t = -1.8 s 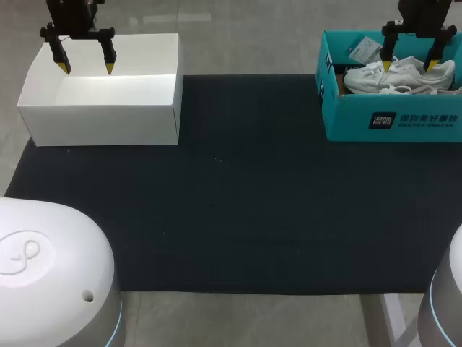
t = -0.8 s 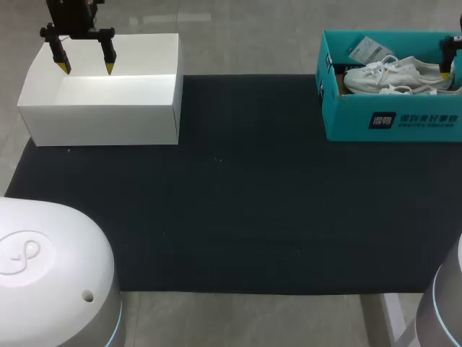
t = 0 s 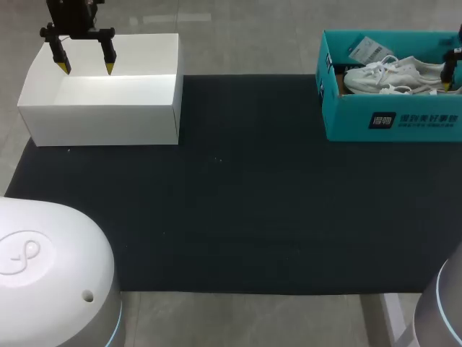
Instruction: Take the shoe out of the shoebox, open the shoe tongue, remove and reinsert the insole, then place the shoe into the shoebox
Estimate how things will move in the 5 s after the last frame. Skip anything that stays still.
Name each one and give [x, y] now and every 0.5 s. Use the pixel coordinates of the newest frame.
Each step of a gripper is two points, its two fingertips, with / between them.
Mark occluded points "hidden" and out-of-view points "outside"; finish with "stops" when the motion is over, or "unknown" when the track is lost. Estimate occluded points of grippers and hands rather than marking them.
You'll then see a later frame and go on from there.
white sneaker: [406, 106] [406, 106] [406, 106] [414, 83] [423, 60] [432, 38] [427, 29] [402, 30] [342, 52] [285, 89] [261, 124]
robot's right gripper: [447, 91]/outside [442, 99]/outside [454, 106]/outside outside outside outside outside outside [407, 40]/[411, 40] [348, 81]/[352, 81] [327, 118]/[332, 118]

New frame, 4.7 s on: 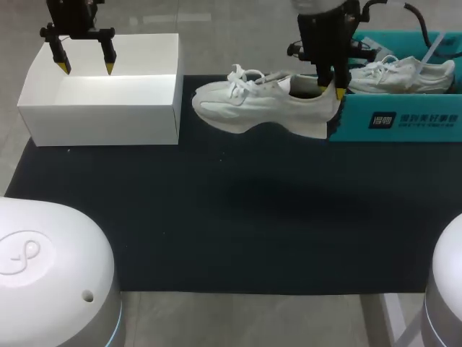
white sneaker: [268, 104] [256, 138] [256, 160] [269, 179] [263, 191] [269, 209] [281, 197] [278, 200] [275, 205] stops
robot's right gripper: [334, 98]/[338, 99] [324, 132]/[329, 133] [323, 156]/[328, 156] [335, 170]/[339, 171] [324, 187]/[328, 187] [329, 206]/[332, 207] [341, 200]/[344, 201] [338, 203]/[342, 204] [333, 203]/[336, 203] [330, 205]/[340, 207] [309, 169]/[347, 172]

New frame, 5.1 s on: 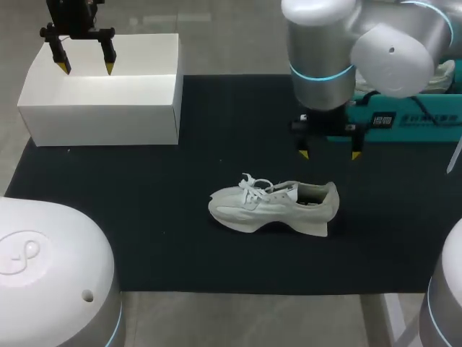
robot's right gripper: [309, 160]/[349, 162] [329, 125]/[367, 117] [339, 122]/[365, 106] [340, 119]/[361, 104] [336, 140]/[348, 118] [342, 162]/[350, 135] [348, 191]/[351, 161] [354, 203]/[358, 174] [354, 209]/[356, 178] [343, 222]/[346, 191] [327, 223]/[329, 194]

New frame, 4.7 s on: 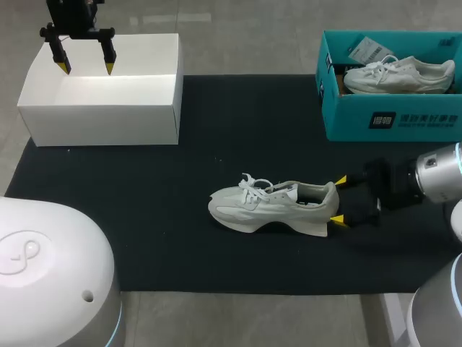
robot's left gripper: [71, 74]/[108, 73] [71, 74]/[108, 73] [71, 74]/[108, 73] [71, 74]/[108, 73] [71, 74]/[108, 73] [81, 86]/[120, 84] [116, 113]/[156, 111] [160, 146]/[201, 150] [203, 164]/[242, 171] [242, 170]/[280, 177] [263, 182]/[300, 189]
robot's right gripper: [335, 223]/[338, 192] [322, 223]/[324, 194] [312, 224]/[312, 197] stops

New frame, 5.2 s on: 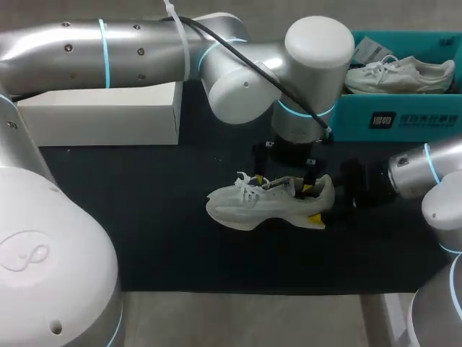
robot's left gripper: [264, 181]/[301, 187] [258, 180]/[291, 185] [267, 178]/[274, 179] [252, 165]/[252, 165] [221, 166]/[222, 166] [216, 175]/[223, 174] [214, 164]/[243, 168] [229, 148]/[249, 167] [242, 147]/[246, 176] [261, 156]/[259, 168] [262, 161]/[262, 161]

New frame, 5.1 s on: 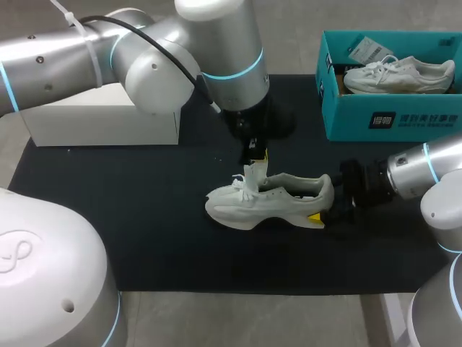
robot's left gripper: [262, 161]/[262, 161] [280, 176]/[280, 176] [295, 192]/[295, 192] [290, 196]/[290, 196] [284, 211]/[284, 211] [284, 211]/[283, 217] [286, 206]/[283, 217] [285, 209]/[285, 211] [285, 209]/[285, 209] [284, 199]/[284, 199] [275, 191]/[275, 191]

